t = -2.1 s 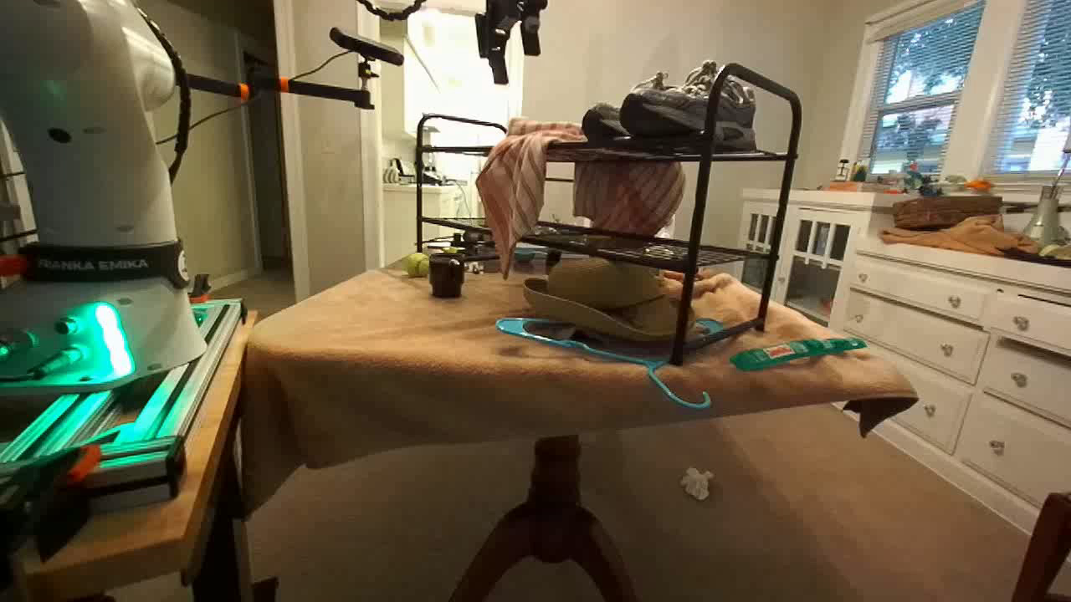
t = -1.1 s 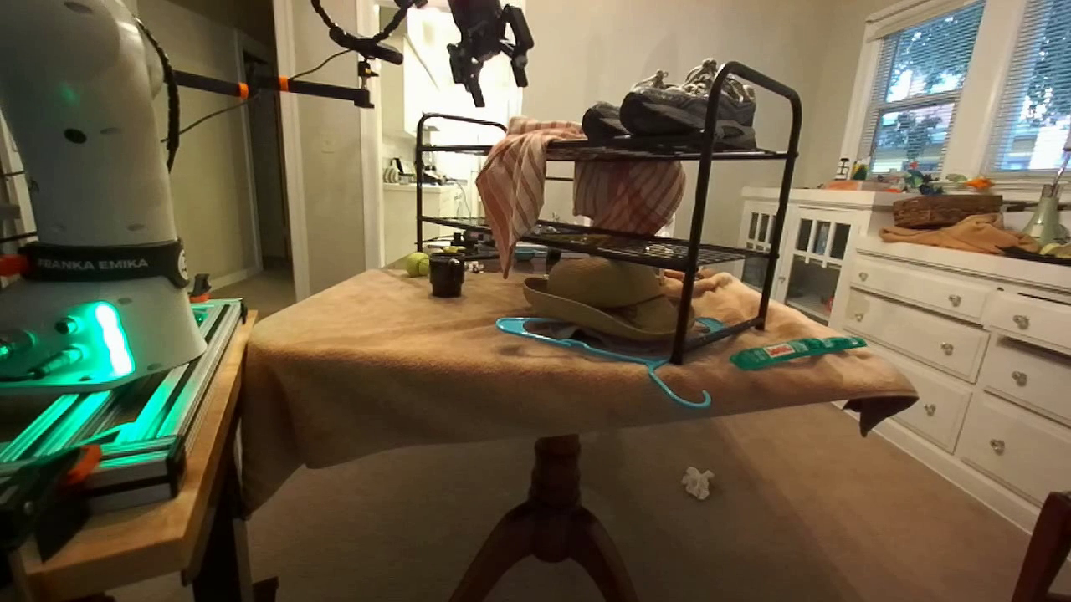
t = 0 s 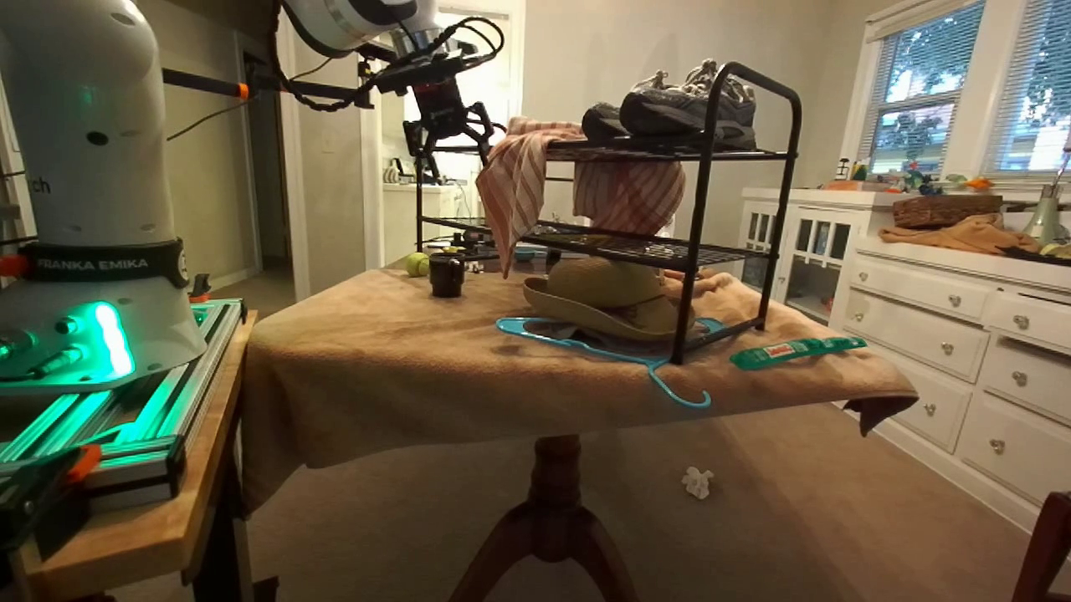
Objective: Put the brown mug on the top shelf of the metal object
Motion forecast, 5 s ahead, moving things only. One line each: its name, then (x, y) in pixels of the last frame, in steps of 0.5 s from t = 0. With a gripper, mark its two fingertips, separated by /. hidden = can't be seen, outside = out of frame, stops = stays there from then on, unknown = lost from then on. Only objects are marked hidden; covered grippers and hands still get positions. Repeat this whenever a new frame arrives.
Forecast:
brown mug: (447, 276) (447, 276) (447, 276) (447, 276) (447, 276) (447, 276) (447, 276) (446, 276) (440, 275) (439, 263) (431, 228)
gripper: (485, 166)/(440, 178) (474, 184)/(430, 194) (462, 216)/(419, 225) (459, 228)/(420, 238) (460, 242)/(422, 253) (467, 253)/(431, 265) (462, 268)/(438, 276) (460, 271)/(446, 276) (456, 272)/(449, 275) (446, 268)/(438, 270) (444, 228)/(435, 229)

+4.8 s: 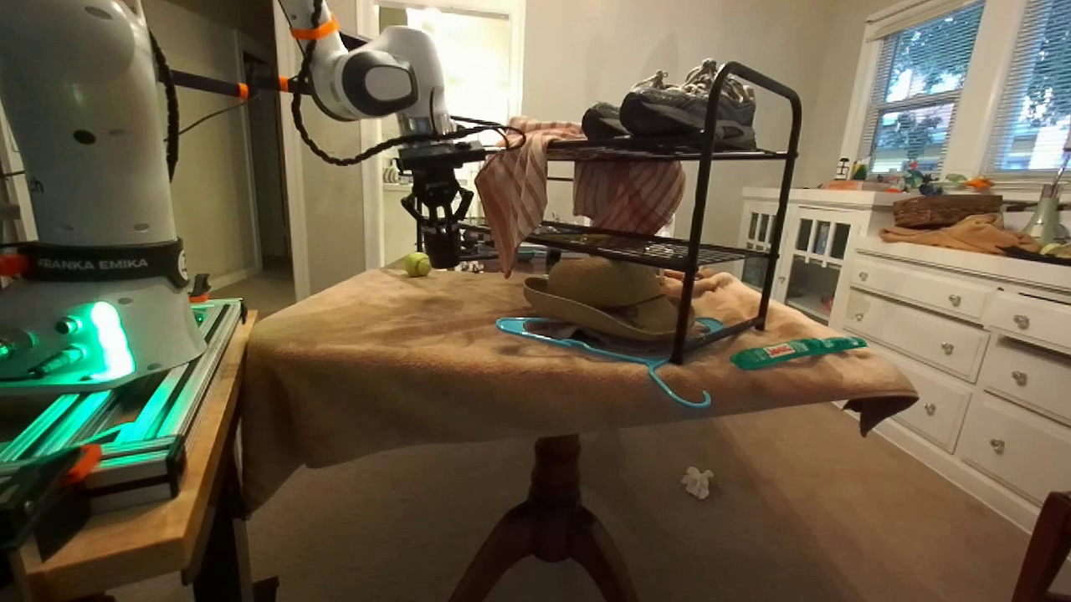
brown mug: (442, 247) (414, 199) (409, 123) (435, 97) (472, 110) (495, 120) (501, 123) (506, 126) stops
gripper: (450, 245)/(442, 246) (422, 196)/(412, 196) (412, 110)/(402, 111) (440, 86)/(431, 87) (478, 103)/(470, 104) (502, 115)/(495, 115) (511, 120)/(504, 120) (517, 124)/(508, 125) (527, 117)/(503, 117) (535, 93)/(496, 96) (519, 58)/(479, 64)

